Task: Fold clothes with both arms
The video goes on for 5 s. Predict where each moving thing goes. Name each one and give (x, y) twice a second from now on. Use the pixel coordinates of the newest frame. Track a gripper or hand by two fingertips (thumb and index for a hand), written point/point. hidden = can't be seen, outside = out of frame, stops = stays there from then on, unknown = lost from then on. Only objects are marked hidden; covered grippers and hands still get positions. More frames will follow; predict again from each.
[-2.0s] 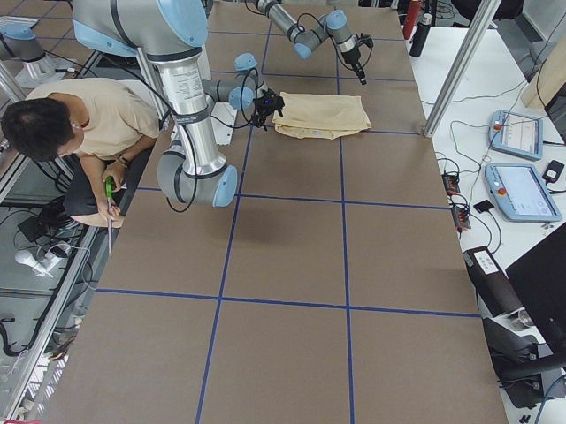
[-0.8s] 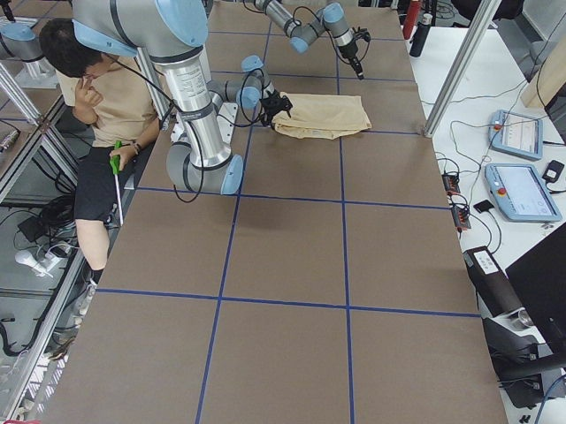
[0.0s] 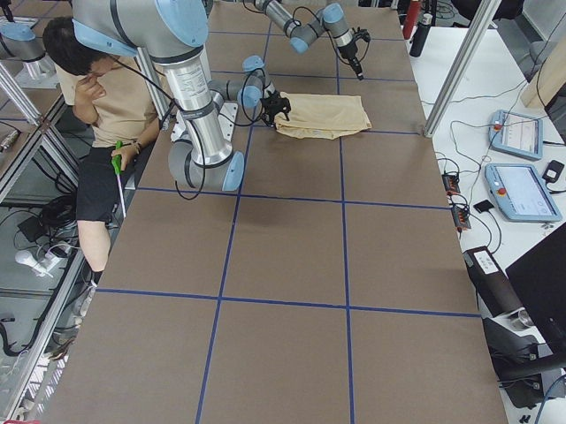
pale yellow garment: (321, 116) (320, 116) (319, 117) (318, 117) (317, 117) (317, 117) (318, 118) (321, 118) (324, 118) (330, 119) (335, 119)
green-handled reacher stick: (119, 178) (119, 179) (118, 180) (117, 180) (117, 181) (117, 181) (115, 184) (113, 191) (110, 196) stops
human hand on the left: (85, 80)/(96, 75) (85, 80)/(96, 75) (86, 80)/(96, 75) (85, 82)/(94, 77) (82, 84)/(91, 79) (80, 86)/(87, 82) (87, 109)/(92, 108) (101, 149)/(102, 153) (114, 186)/(111, 194) stops
human hand on the right: (112, 154)/(121, 170) (112, 153)/(120, 169) (112, 153)/(120, 169) (111, 153)/(119, 169) (111, 153)/(119, 169) (111, 153)/(119, 169) (109, 155)/(117, 172) (106, 159)/(115, 176) (103, 162)/(112, 178) (94, 147)/(99, 159) (86, 132)/(85, 141)
robot's left gripper: (361, 78)/(362, 80) (360, 77)/(362, 80) (332, 75)/(334, 76) (287, 89)/(290, 90) (273, 94)/(276, 96) (272, 96)/(275, 97) (274, 97)/(274, 97) (271, 88)/(272, 88) (303, 80)/(303, 80) (335, 82)/(335, 82) (345, 91)/(345, 91)
robot's right gripper: (289, 119)/(275, 129) (281, 123)/(279, 124) (276, 123)/(276, 123) (274, 123)/(273, 124) (273, 123)/(272, 124) (273, 123)/(272, 124) (273, 123)/(272, 124) (273, 118)/(272, 118) (306, 106)/(305, 107) (342, 118)/(341, 119) (352, 128)/(351, 128)

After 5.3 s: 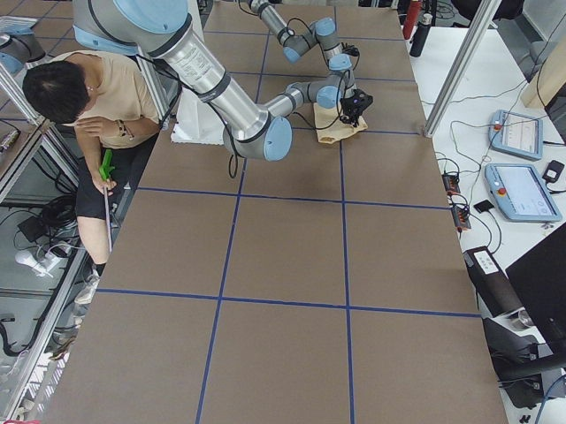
green-handled reacher stick: (106, 198) (106, 204) (107, 209) (109, 210) (112, 205) (114, 201) (114, 201) (112, 202) hidden hidden hidden
human hand on the left: (111, 185)/(109, 194) (112, 190)/(109, 198) (112, 194)/(110, 201) (106, 183)/(105, 186) (94, 159)/(98, 157) (83, 134)/(90, 128) (92, 156)/(96, 155) (106, 187)/(106, 193) outside outside outside
human hand on the right: (80, 123)/(77, 129) (88, 143)/(90, 153) (96, 163)/(102, 177) (100, 173)/(109, 188) (102, 175)/(112, 187) (104, 177)/(115, 187) (105, 176)/(115, 187) (106, 173)/(113, 188) outside outside outside
robot's left gripper: (347, 93)/(347, 93) (352, 90)/(354, 91) (360, 82)/(362, 84) (364, 59)/(364, 61) (360, 23)/(358, 25) outside/(351, 2) outside outside outside outside outside
robot's right gripper: (357, 126)/(356, 127) (372, 119)/(366, 124) (387, 113)/(374, 127) (393, 141)/(387, 158) (408, 181)/(410, 202) (407, 220)/(412, 248) (405, 225)/(413, 253) (392, 233)/(400, 262) (369, 248)/(375, 276) (351, 257)/(355, 285) (349, 251)/(352, 280)

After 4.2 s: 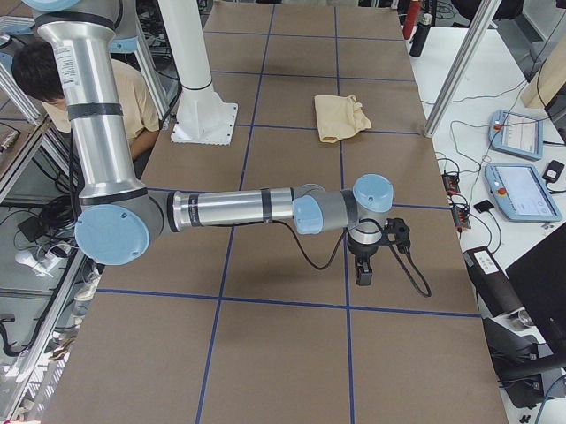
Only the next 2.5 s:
robot's right gripper: (357, 253)/(362, 282) (351, 256)/(355, 285) (348, 249)/(350, 278) stops

